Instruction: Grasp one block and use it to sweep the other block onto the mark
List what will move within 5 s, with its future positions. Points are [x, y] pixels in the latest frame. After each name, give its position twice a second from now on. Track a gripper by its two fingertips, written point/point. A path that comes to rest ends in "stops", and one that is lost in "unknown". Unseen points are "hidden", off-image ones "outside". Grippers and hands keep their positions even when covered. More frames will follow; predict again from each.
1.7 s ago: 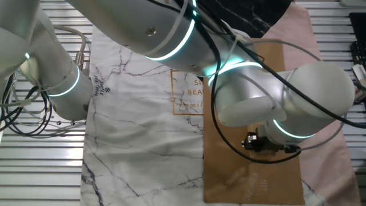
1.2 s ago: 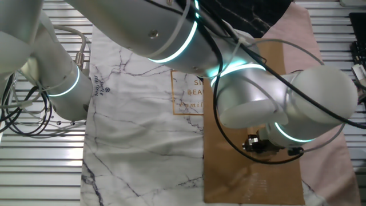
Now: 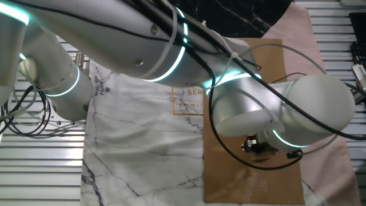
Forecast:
wooden block: [262, 149] [263, 148] [264, 146] [265, 144] [266, 144] [267, 143] [266, 140] [266, 137] [265, 134] [265, 131] [265, 128]
wooden block: [257, 125] [257, 125] [257, 125] [258, 125] [258, 124] [258, 124] [258, 120] [258, 117] [257, 114] [257, 112] [257, 109]
gripper: [251, 149]/[269, 147] [251, 148]/[269, 147] [251, 149]/[269, 148] [253, 148]/[271, 147] [254, 147]/[272, 146] [256, 145]/[274, 144] [257, 140]/[275, 139] [258, 136]/[276, 135] [257, 134]/[275, 134] [255, 130]/[273, 129] [255, 128]/[273, 127]

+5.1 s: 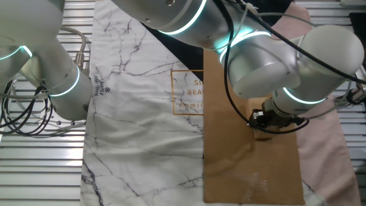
wooden block: [265, 127] [265, 126] [265, 124] [266, 123] [265, 122] [264, 120] [263, 119] [262, 118] [261, 118] [258, 117] [256, 116]
wooden block: [257, 108] [257, 107] [257, 105] [257, 104] [257, 103] [256, 101] [256, 100] [256, 99] stops
gripper: [255, 127]/[273, 127] [256, 125]/[274, 123] [256, 124]/[274, 122] [256, 124]/[274, 121] [256, 122]/[273, 119] [254, 121]/[271, 118] [253, 120]/[270, 117] [251, 120]/[268, 117] [250, 118]/[267, 116] [247, 117]/[264, 116] [246, 116]/[263, 115]

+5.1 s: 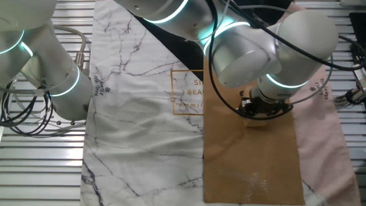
wooden block: [256, 116] [254, 114] [253, 113] [253, 111] [254, 114] [261, 116] [272, 119] [280, 119] [286, 118] [291, 114] [293, 110]
gripper: [245, 116]/[263, 116] [244, 115]/[261, 115] [244, 112]/[261, 112] [243, 111]/[260, 111] [243, 114]/[260, 114] [252, 116]/[269, 116] [264, 119]/[282, 119] [269, 119]/[287, 118] [276, 118]/[294, 117] [282, 114]/[299, 113] [281, 110]/[299, 109]

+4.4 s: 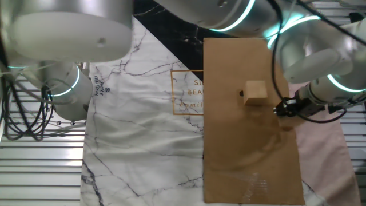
wooden block: [290, 115] [292, 111] [293, 108] [294, 106] [294, 101] [293, 99] [293, 97] [292, 96] stops
gripper: [279, 116]/[297, 116] [282, 112]/[299, 111] [282, 109]/[299, 108] [282, 107]/[300, 106] [283, 103]/[300, 102] [283, 99]/[300, 99] [282, 98]/[300, 99] [282, 96]/[299, 98] stops

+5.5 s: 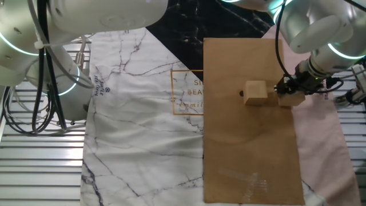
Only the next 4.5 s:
gripper: [280, 95]/[297, 96] [280, 96]/[297, 96] [280, 95]/[297, 96] [280, 94]/[297, 97] [280, 94]/[297, 97] [280, 94]/[297, 98] [280, 92]/[296, 99] [281, 91]/[296, 101] [282, 90]/[295, 102] [283, 89]/[294, 102]

